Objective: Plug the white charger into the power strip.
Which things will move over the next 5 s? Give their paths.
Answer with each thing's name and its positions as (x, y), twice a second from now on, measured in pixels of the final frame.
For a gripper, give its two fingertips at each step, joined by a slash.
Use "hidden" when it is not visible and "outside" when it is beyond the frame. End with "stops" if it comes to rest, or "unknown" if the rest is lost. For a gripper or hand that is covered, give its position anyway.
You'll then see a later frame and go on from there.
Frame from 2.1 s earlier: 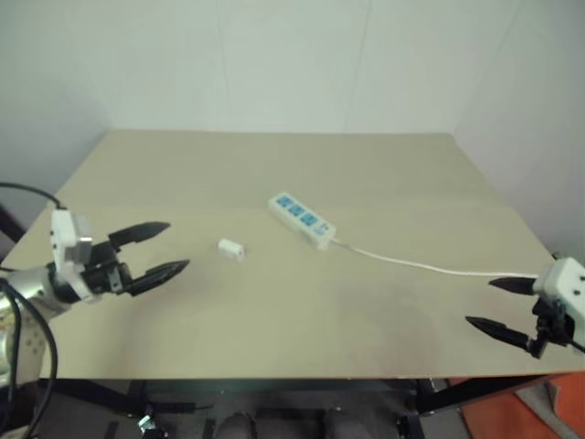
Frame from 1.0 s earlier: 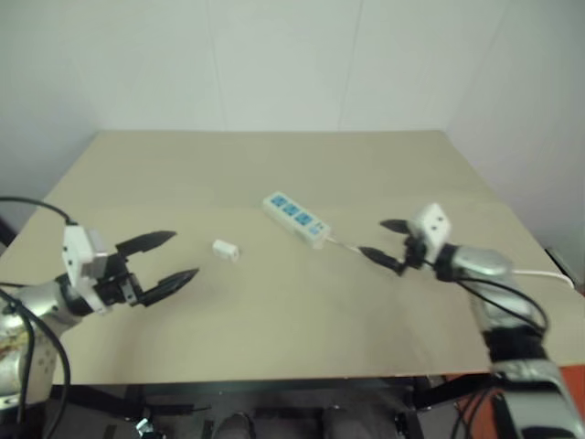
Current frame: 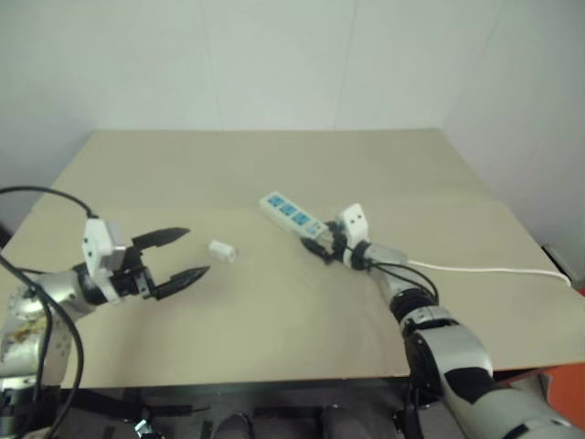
white power strip with blue sockets: (293, 218) (290, 218) (287, 218) (284, 218) (307, 234) (326, 270) (297, 292) (286, 293) (284, 291) stops
left gripper: (190, 230)/(210, 266) (191, 230)/(211, 267) (193, 229)/(213, 266) (194, 229)/(214, 266) (201, 229)/(219, 267) (218, 216)/(227, 258) (233, 206)/(224, 247) (235, 221)/(212, 252) (232, 232)/(210, 257) (229, 241)/(209, 261) (229, 245)/(213, 263)
right gripper: (323, 223)/(300, 239) (319, 225)/(297, 240) (316, 227)/(294, 241) (314, 229)/(291, 242) (342, 244)/(320, 260) (368, 271)/(351, 297) (342, 284)/(333, 316) (330, 283)/(321, 316) (327, 282)/(318, 315) stops

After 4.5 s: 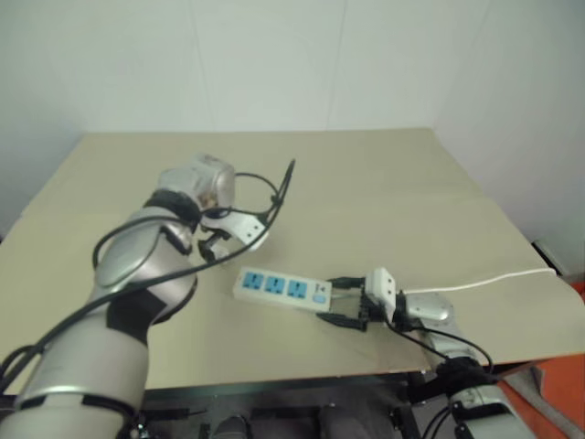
white charger: (217, 253) (218, 254) (219, 254) (229, 233) (245, 198) (260, 224) (280, 258) (288, 269) (291, 276) stops
left gripper: (229, 241)/(209, 261) (229, 245)/(213, 263) (228, 250)/(218, 266) (240, 231)/(233, 246) (261, 197)/(255, 213) (272, 208)/(270, 221) (290, 243)/(288, 254) (299, 254)/(297, 266) (303, 262)/(300, 273) (304, 265)/(301, 276) (305, 267)/(302, 278)

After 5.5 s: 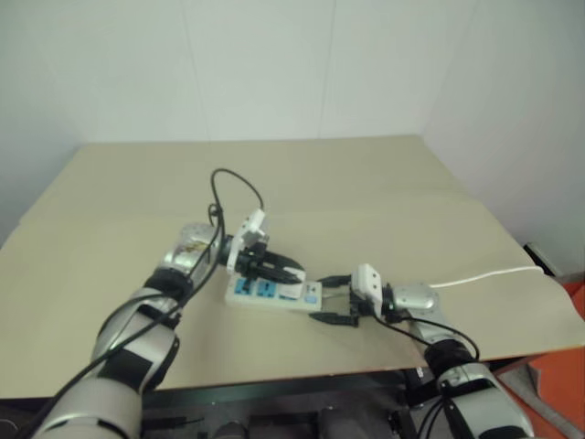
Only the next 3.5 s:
white power strip with blue sockets: (274, 293) (272, 293) (271, 294) (271, 295) (271, 295) (273, 296) (282, 297) (292, 294)
white charger: (292, 283) (289, 286) (285, 288) (285, 291) (285, 292) (287, 293) (297, 293) (306, 291)
left gripper: (304, 270)/(303, 282) (303, 273)/(300, 285) (296, 275)/(294, 287) (296, 277)/(294, 292) (292, 278)/(289, 299) (275, 271)/(270, 307) (222, 250)/(220, 290) (156, 284)/(159, 327)
right gripper: (315, 281)/(308, 315) (314, 281)/(307, 315) (314, 282)/(306, 316) (314, 282)/(306, 316) (314, 284)/(305, 317) (316, 284)/(309, 319) (346, 287)/(340, 327) (425, 284)/(418, 328)

